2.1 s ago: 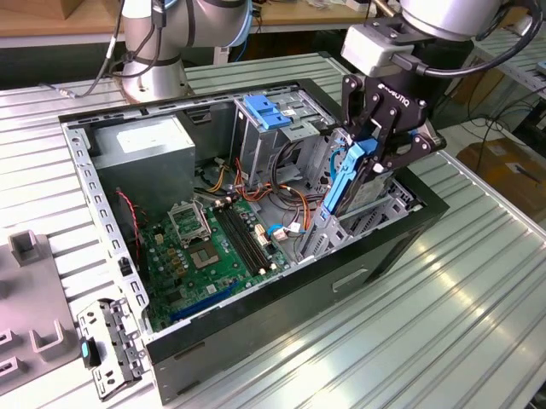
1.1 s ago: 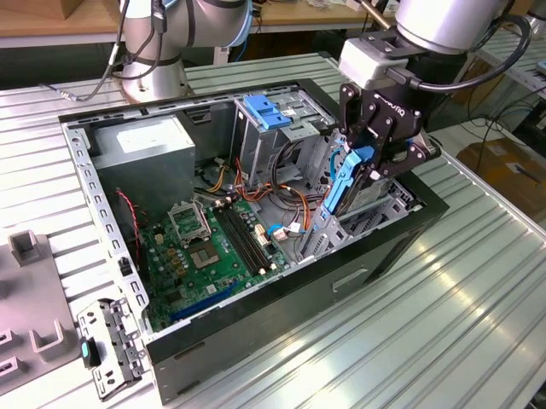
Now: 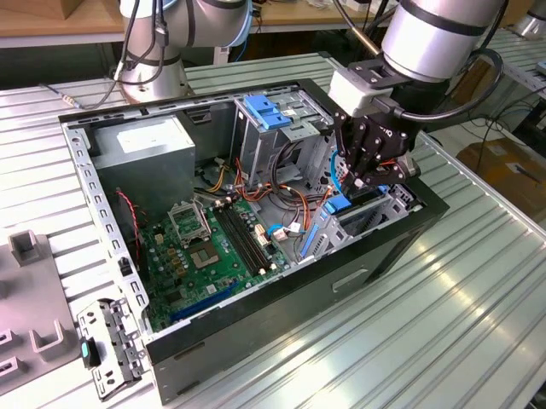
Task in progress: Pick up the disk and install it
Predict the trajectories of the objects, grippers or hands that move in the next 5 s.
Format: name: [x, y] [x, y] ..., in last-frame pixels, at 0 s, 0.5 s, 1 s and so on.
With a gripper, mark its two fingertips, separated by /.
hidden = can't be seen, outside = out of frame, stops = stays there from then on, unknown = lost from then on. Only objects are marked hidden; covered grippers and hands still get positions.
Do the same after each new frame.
gripper: [351, 189]/[351, 189] [350, 189]/[351, 189] [350, 189]/[351, 189] [350, 189]/[351, 190] [357, 186]/[358, 187] [359, 186]/[359, 186] [365, 176]/[365, 177] [373, 162]/[373, 162] [379, 152]/[379, 152] [384, 148]/[384, 149] [388, 146]/[388, 146]

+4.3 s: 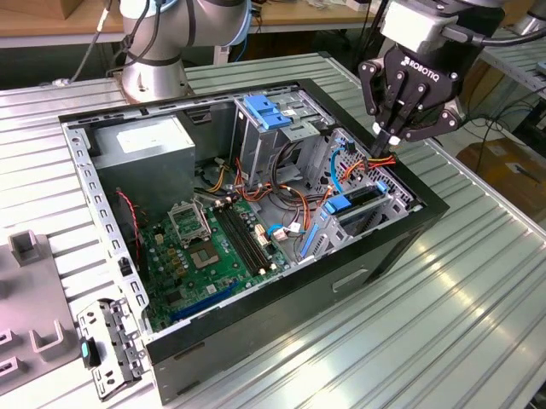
gripper: [381, 150]/[381, 150] [387, 147]/[387, 147] [390, 141]/[390, 142] [392, 138]/[393, 138] [399, 139]/[399, 139] [404, 143]/[404, 143] [410, 144]/[411, 145] [407, 146]/[412, 148] stops

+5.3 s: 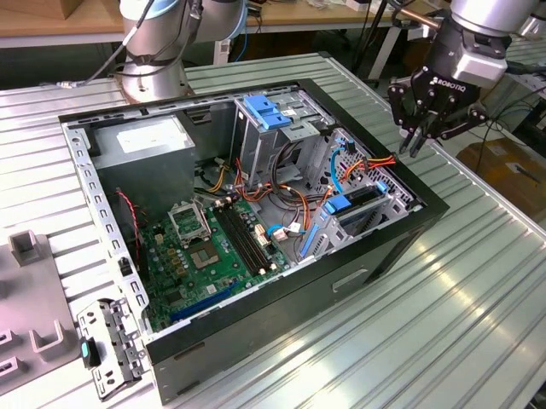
gripper: [404, 148]/[413, 151] [397, 153]/[411, 156] [395, 154]/[408, 156] [392, 156]/[405, 157] [398, 153]/[402, 153] [392, 155]/[396, 155] [389, 156]/[393, 157] stops

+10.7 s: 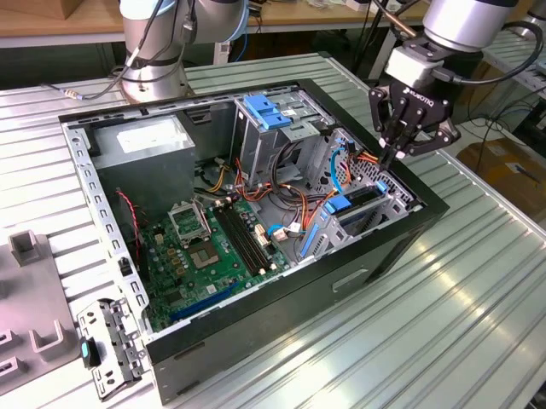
power cable with black connector: [369, 158] [366, 161] [364, 163] [362, 165] [360, 167] [358, 169] [357, 171] stops
gripper: [385, 161]/[389, 163] [381, 163]/[384, 166] [380, 164]/[382, 167] [373, 167]/[376, 170] [371, 169]/[374, 172] [369, 173]/[372, 175] [369, 177]/[372, 180] stops

